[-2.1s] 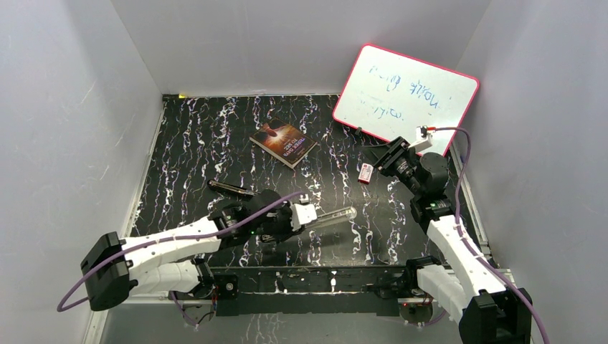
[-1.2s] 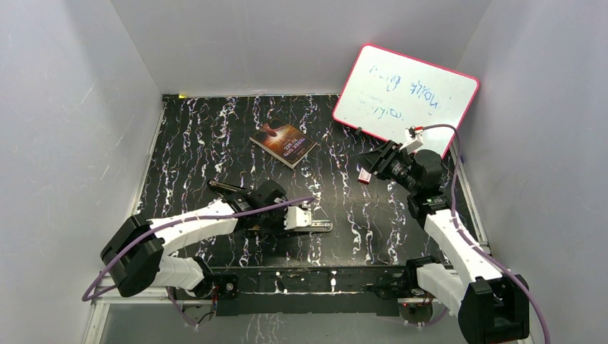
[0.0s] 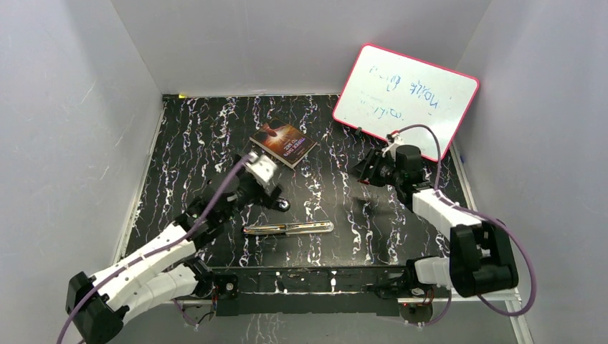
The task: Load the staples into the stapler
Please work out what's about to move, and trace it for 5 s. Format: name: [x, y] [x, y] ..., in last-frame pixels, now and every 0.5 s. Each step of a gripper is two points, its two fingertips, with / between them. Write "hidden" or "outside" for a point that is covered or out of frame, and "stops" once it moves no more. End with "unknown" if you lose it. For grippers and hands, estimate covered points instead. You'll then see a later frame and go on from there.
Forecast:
silver metal stapler: [288, 228] [288, 228] [288, 228] [288, 228] [273, 229] [253, 221] [247, 208] [250, 202] [255, 199] [255, 201] [253, 204]
black stapler: [249, 195] [249, 195] [249, 195] [249, 195] [249, 195] [249, 195] [251, 193] [255, 188] [260, 183] stops
left gripper: [270, 205]/[281, 189] [231, 171]/[248, 149] [222, 162]/[242, 146] [219, 160]/[240, 144] [218, 160]/[239, 145] [212, 160]/[234, 145] stops
right gripper: [350, 170]/[360, 181] [303, 203]/[318, 210] [308, 218]/[320, 228] [309, 223]/[317, 236] [293, 224]/[297, 237] [275, 221]/[273, 233] [267, 212]/[262, 222] [268, 207]/[262, 217] [273, 204]/[267, 214] [274, 206]/[268, 215] [272, 208]/[269, 218]

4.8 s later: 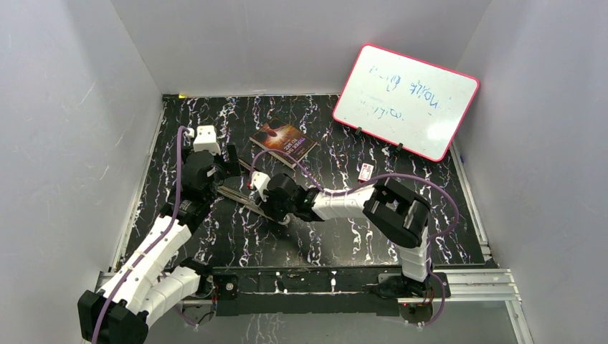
red and white staple box: [366, 173] [366, 173] [366, 173] [366, 173] [366, 173] [366, 173] [366, 173] [366, 173] [366, 173] [355, 176] [335, 181]
left gripper: [210, 160]/[232, 145] [210, 160]/[232, 145] [210, 160]/[232, 145] [210, 160]/[232, 145] [210, 160]/[232, 145] [210, 160]/[232, 145] [210, 160]/[232, 145] [210, 160]/[232, 145] [210, 160]/[232, 145] [217, 159]/[237, 145] [230, 156]/[247, 144]
right gripper: [273, 210]/[267, 219] [271, 204]/[273, 218] [278, 194]/[281, 207] [282, 190]/[285, 202] [281, 190]/[286, 203] [287, 183]/[293, 196] [336, 171]/[346, 180] [358, 173]/[372, 178] [358, 177]/[371, 180] [348, 180]/[360, 181] [329, 186]/[342, 183]

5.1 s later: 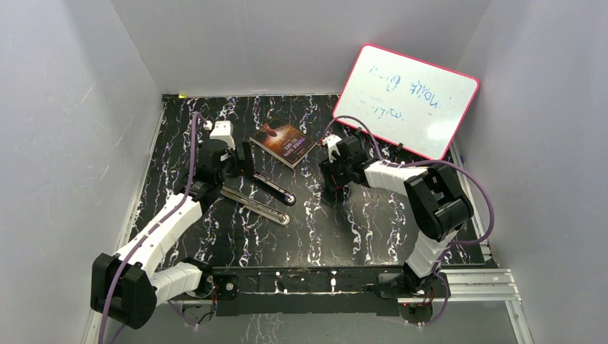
red and white staple box: [335, 181] [333, 181] [330, 189] [326, 193] [323, 192] stops
left gripper: [231, 155]/[247, 143] [239, 152]/[253, 139] [266, 160]/[276, 150] [290, 170]/[298, 163] [306, 182]/[313, 174] [312, 190]/[318, 179] [312, 194]/[320, 183] [313, 196]/[320, 186] [308, 183]/[315, 177] [310, 180]/[316, 175] [311, 186]/[317, 180]
right gripper: [329, 186]/[342, 183] [332, 189]/[343, 184] [330, 196]/[340, 191] [328, 201]/[336, 195] stops

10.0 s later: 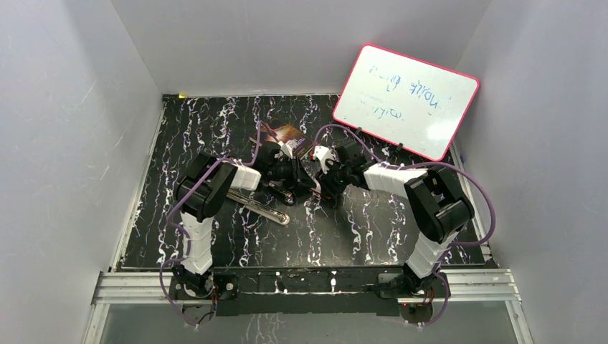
right gripper: [323, 200]/[330, 191] [323, 200]/[330, 191] [323, 200]/[329, 191] [325, 200]/[324, 187] [335, 198]/[334, 186] [338, 199]/[335, 189] [335, 200]/[332, 192] [335, 199]/[332, 192] [338, 200]/[335, 192] stops

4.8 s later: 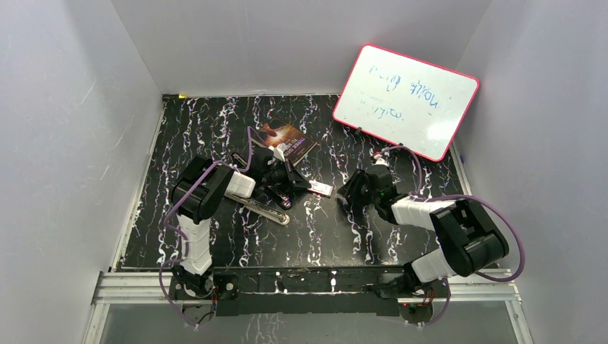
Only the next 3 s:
red and white staple box: [320, 188] [320, 188] [320, 188] [320, 188] [320, 188] [314, 181] [309, 175]
small tray of staples: hidden hidden hidden [323, 189] [323, 189] [332, 189] [340, 188]
left gripper: [307, 189]/[312, 185] [307, 189]/[312, 185] [307, 189]/[312, 184] [307, 189]/[312, 184] [307, 188]/[312, 184] [303, 181]/[307, 177] [299, 176]/[304, 171]
right gripper: [344, 203]/[337, 192] [338, 200]/[334, 190] [333, 197]/[331, 187] [335, 196]/[333, 190] [335, 196]/[333, 191] [345, 196]/[343, 190] [353, 196]/[351, 190]

